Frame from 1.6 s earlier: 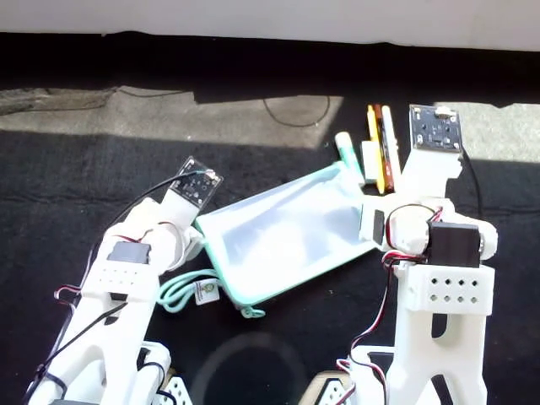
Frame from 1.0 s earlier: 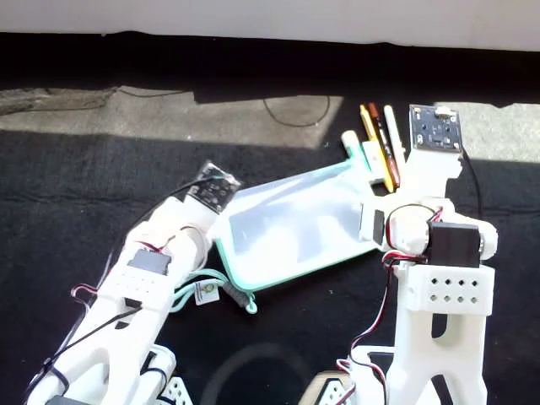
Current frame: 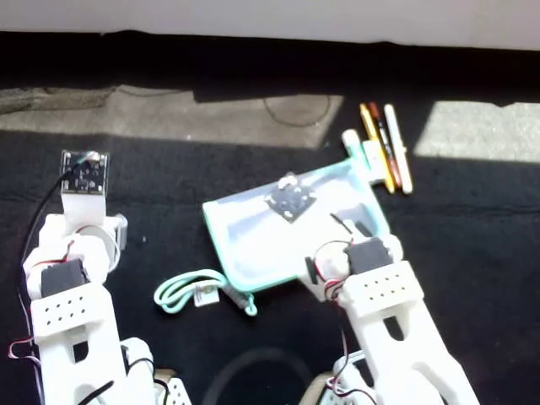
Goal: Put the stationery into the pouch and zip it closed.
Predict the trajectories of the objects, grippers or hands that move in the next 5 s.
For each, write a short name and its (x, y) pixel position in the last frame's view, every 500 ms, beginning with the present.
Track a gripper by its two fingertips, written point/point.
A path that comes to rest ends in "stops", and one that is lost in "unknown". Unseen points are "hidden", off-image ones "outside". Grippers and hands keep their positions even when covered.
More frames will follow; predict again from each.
translucent mint zipper pouch: (295, 221) (294, 211) (292, 201) (290, 193) (290, 193) (290, 193) (290, 193) (290, 193) (290, 193) (290, 193) (288, 179)
green and white glue stick: (358, 156) (356, 148) (355, 140) (354, 133) (354, 133) (354, 133) (354, 133) (354, 133) (354, 133) (354, 133) (351, 125)
left gripper: (106, 250)/(117, 251) (103, 254)/(115, 255) (100, 259)/(112, 259) (98, 263)/(110, 263) (101, 267)/(113, 267) stops
right gripper: (321, 246)/(343, 229) (318, 233)/(340, 212) (315, 220)/(338, 196) (313, 211)/(333, 183) (313, 214)/(322, 183) (313, 216)/(313, 181) (304, 213)/(321, 170) (300, 195)/(321, 149) (295, 215)/(304, 176) (290, 235)/(286, 203) (288, 225)/(284, 204)

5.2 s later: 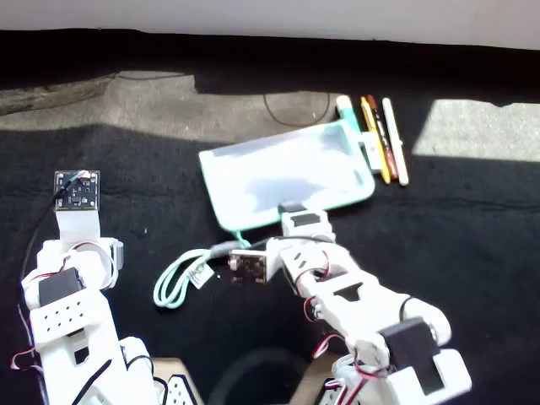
translucent mint zipper pouch: (287, 174) (288, 166) (287, 155) (301, 173) (306, 212) (308, 226) (302, 207) (292, 156) (296, 116) (305, 108) (305, 108)
left gripper: (101, 267)/(113, 267) (103, 261)/(119, 260) (113, 235)/(144, 230) (115, 207)/(146, 204) (123, 198)/(157, 196) (126, 195)/(162, 194) (126, 196)/(162, 195) (123, 185)/(160, 183) (115, 157)/(152, 154) (101, 132)/(142, 127) (98, 115)/(142, 111)
right gripper: (287, 221)/(283, 204) (286, 195)/(288, 184) (287, 165)/(298, 157) (289, 155)/(301, 148) (291, 207)/(302, 200) (292, 217)/(304, 210) (287, 189)/(299, 182) (279, 140)/(292, 132) (287, 107)/(303, 95) (302, 112)/(321, 97) (302, 112)/(321, 97)

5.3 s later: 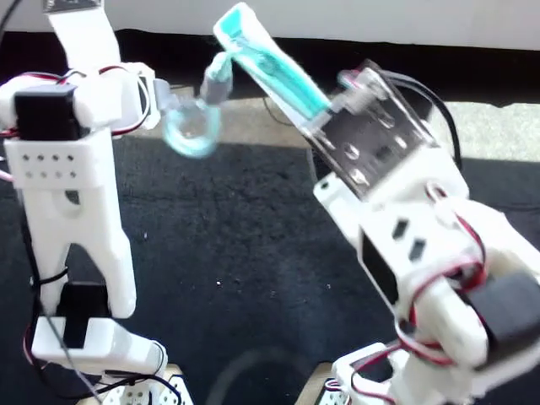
translucent mint zipper pouch: (314, 117) (316, 150) (300, 177) (298, 178) stops
left gripper: (105, 125)/(150, 122) (103, 127)/(149, 124) (120, 133)/(165, 133) (155, 141)/(199, 146) (191, 148)/(233, 159) (191, 142)/(232, 153) (195, 132)/(234, 142) (205, 125)/(243, 134) (214, 126)/(252, 137) (223, 133)/(257, 144) (231, 136)/(256, 145)
right gripper: (315, 122)/(334, 107) (322, 176)/(344, 165) (304, 210)/(316, 195) (301, 214)/(312, 198) stops

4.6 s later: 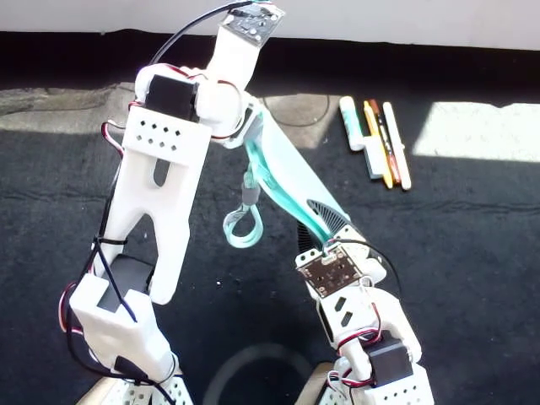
translucent mint zipper pouch: (295, 178) (295, 178) (295, 177) (287, 178) (276, 181) (262, 177) (260, 190) (262, 203) (266, 211) (271, 219) (281, 234)
left gripper: (225, 134)/(258, 145) (232, 137)/(255, 145) (239, 139)/(253, 146) (228, 143)/(238, 148) (206, 148)/(216, 153) (191, 146)/(201, 151) (192, 152)/(202, 157) (195, 159)/(205, 164) (199, 166)/(209, 171) (203, 172)/(213, 177) (224, 185)/(234, 188)
right gripper: (300, 219)/(308, 201) (300, 216)/(309, 199) (300, 213)/(309, 197) (295, 212)/(303, 194) (286, 213)/(291, 191) (273, 198)/(286, 187) (278, 216)/(294, 203) (288, 226)/(311, 210) (298, 226)/(332, 209) (309, 226)/(353, 208) (350, 202)/(396, 197)

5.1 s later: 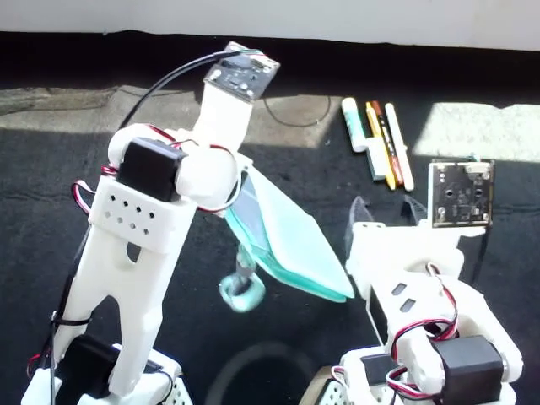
translucent mint zipper pouch: (283, 237) (299, 251) (293, 240) (288, 226) (270, 203) (246, 186) (246, 197) (246, 197) (254, 187) stops
left gripper: (228, 187)/(238, 190) (256, 202)/(266, 202) (250, 187)/(260, 187) (244, 173)/(254, 174) (221, 163)/(231, 165) (188, 159)/(198, 162) (190, 172)/(200, 175) (190, 172)/(200, 175) (196, 175)/(206, 177) (201, 177)/(211, 179) (201, 175)/(211, 178)
right gripper: (359, 197)/(405, 195) (361, 204)/(406, 205) (361, 204)/(406, 205) (361, 204)/(406, 205) (361, 203)/(406, 203) (337, 208)/(380, 203) (273, 227)/(315, 209) (235, 240)/(273, 219) (253, 214)/(270, 206) (267, 205)/(281, 200) (304, 179)/(331, 176)

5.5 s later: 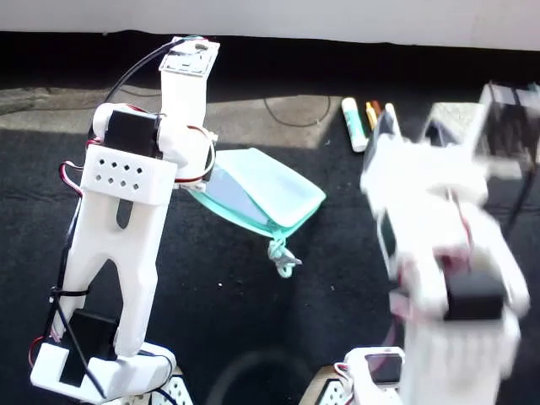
translucent mint zipper pouch: (253, 190) (249, 187) (249, 187) (249, 182) (247, 174) (246, 171) (246, 176) stops
green and white glue stick: (354, 125) hidden hidden hidden hidden hidden hidden hidden (399, 126) (388, 241) (387, 270)
left gripper: (195, 170)/(205, 173) (186, 167)/(197, 170) (186, 167)/(197, 170) (188, 163)/(198, 166) (187, 158)/(197, 161) (186, 157)/(197, 159) (187, 167)/(197, 169) stops
right gripper: (385, 112)/(432, 119) (353, 134)/(385, 129) (335, 142)/(363, 137) (341, 145)/(367, 139) (345, 142)/(364, 138) (353, 140)/(370, 137) (367, 122)/(384, 120) (382, 103)/(403, 102) (388, 135)/(411, 134) (379, 237)/(398, 238) (380, 272)/(396, 273)

